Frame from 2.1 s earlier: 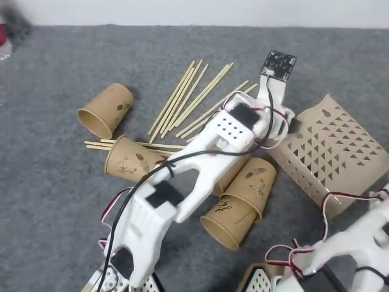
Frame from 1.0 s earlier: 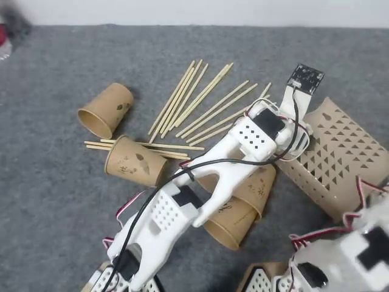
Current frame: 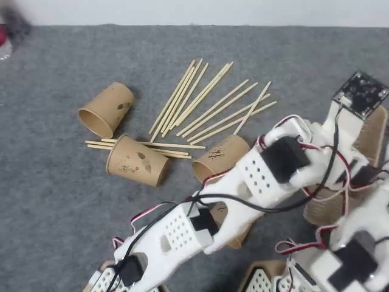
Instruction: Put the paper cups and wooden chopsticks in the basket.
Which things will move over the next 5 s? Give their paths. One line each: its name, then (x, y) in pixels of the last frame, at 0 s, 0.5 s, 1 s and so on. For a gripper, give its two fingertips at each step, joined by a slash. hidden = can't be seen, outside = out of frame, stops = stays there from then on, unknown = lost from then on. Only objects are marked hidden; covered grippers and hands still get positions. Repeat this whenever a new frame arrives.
beige perforated basket: (349, 170) (352, 172) (353, 173) (353, 173) (353, 173) (345, 157) (342, 135) (340, 129) (341, 131) (348, 133) (351, 133)
left gripper: (371, 169)/(378, 175) (368, 160)/(377, 167) (283, 68)/(332, 82) (209, 67)/(226, 74) (138, 130)/(144, 134) (125, 169)/(130, 172) (117, 173)/(122, 176) (128, 171)/(133, 174) (131, 171)/(136, 174) (128, 172)/(133, 175) (123, 172)/(128, 174)
right gripper: outside outside outside outside outside (367, 139)/(376, 141) (365, 120)/(374, 122) (361, 116)/(370, 117) (358, 117)/(373, 118) (331, 134)/(351, 131) (267, 189)/(281, 176)

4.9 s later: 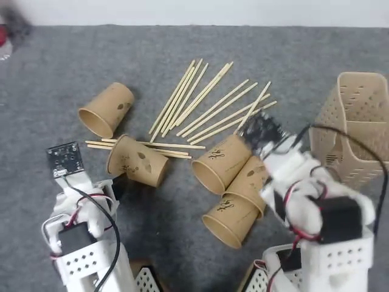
brown paper cup: (251, 186) (251, 186) (251, 186) (253, 176) (255, 167) (252, 154) (256, 132) (285, 123) (365, 107) (359, 118) (297, 123)
brown paper cup: (231, 219) (231, 219) (231, 219) (239, 210) (248, 200) (244, 186) (253, 168) (276, 164) (335, 131) (327, 140) (262, 170)
brown paper cup: (221, 164) (221, 164) (221, 164) (220, 159) (218, 155) (211, 151) (205, 146) (212, 149) stops
left gripper: (123, 172)/(128, 175) (123, 172)/(128, 174) (123, 172)/(128, 174) (123, 172)/(128, 174) (123, 172)/(128, 174) (123, 172)/(128, 174) (123, 172)/(128, 174) (123, 171)/(128, 174) (125, 171)/(129, 174) (132, 172)/(137, 175) (132, 172)/(137, 175)
right gripper: (270, 182)/(283, 172) (254, 213)/(270, 195) (242, 214)/(265, 196) (247, 201)/(270, 186) (252, 188)/(275, 177) (253, 174)/(271, 167) (265, 153)/(279, 146) (298, 146)/(310, 141) (367, 126)/(379, 125) (362, 132)/(376, 131) (310, 130)/(333, 125)

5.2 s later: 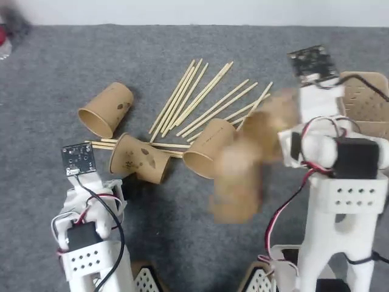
brown paper cup: (272, 125) (248, 200) (251, 205) (251, 205) (253, 208) (288, 160) (327, 123) (355, 116) (376, 116) (367, 140) (366, 140)
brown paper cup: (236, 182) (180, 251) (181, 251) (191, 257) stops
right gripper: (289, 129)/(316, 123) (280, 137)/(307, 129) (247, 168)/(268, 159) (234, 185)/(249, 176) (248, 188)/(256, 183) (301, 150)/(308, 148) outside outside outside outside (367, 122)/(387, 125)

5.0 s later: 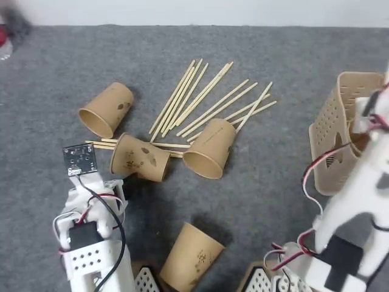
beige perforated basket: (351, 133) (351, 133) (329, 121) (325, 118) stops
brown paper cup: (366, 140) (365, 140) (338, 126) (332, 123) stops
brown paper cup: (210, 148) (210, 148) (210, 148) (210, 148) (210, 148) (210, 148) (212, 144) (216, 134) (272, 115) (331, 110) (337, 112)
right gripper: (367, 122)/(387, 125) (343, 131)/(357, 133) (317, 124)/(327, 125) (280, 132)/(292, 129) (241, 145)/(255, 138) (212, 162)/(228, 152) (211, 165)/(223, 158) (226, 140)/(234, 136) (293, 116)/(300, 115) (352, 115)/(361, 116) (359, 114)/(368, 115)

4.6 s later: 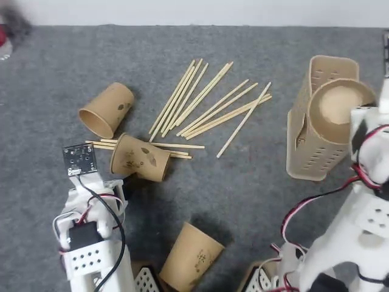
brown paper cup: (191, 257) (191, 257) (191, 257) (191, 257) (190, 258) (190, 258) (187, 260) (176, 248) (201, 175) (217, 132) (333, 81)
brown paper cup: (341, 110) (336, 113) (335, 119) stops
left gripper: (132, 172)/(137, 175) (132, 172)/(137, 175) (132, 172)/(137, 175) (129, 165)/(134, 168) (107, 171)/(112, 173) (86, 176)/(91, 179) (73, 186)/(78, 189) (64, 195)/(69, 197) (67, 195)/(72, 197) (79, 193)/(84, 196) (89, 183)/(94, 185)
right gripper: (362, 116)/(371, 117) (358, 113)/(367, 114) (355, 109)/(380, 118) (253, 141)/(271, 131) (222, 185)/(235, 171) (192, 230)/(198, 210) (184, 243)/(189, 229) (178, 234)/(183, 227) (212, 172)/(217, 166) (231, 133)/(238, 127) (344, 98)/(351, 94)

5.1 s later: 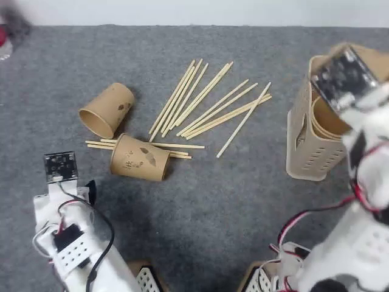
brown paper cup: (362, 70) (360, 83) (358, 96) (355, 107) (348, 110) (340, 113) stops
left gripper: (91, 180)/(95, 182) (93, 180)/(98, 182) (95, 179)/(100, 181) (97, 179)/(101, 181) (96, 178)/(101, 180) (96, 177)/(100, 179) (95, 176)/(100, 179) (101, 175)/(106, 178) (106, 158)/(111, 161) (140, 142)/(145, 145) (142, 142)/(147, 145)
right gripper: (372, 91)/(379, 87) (369, 103)/(374, 98) (365, 115)/(370, 108) (352, 126)/(357, 118) (301, 134)/(311, 125) (251, 143)/(264, 132) (232, 162)/(239, 156) stops

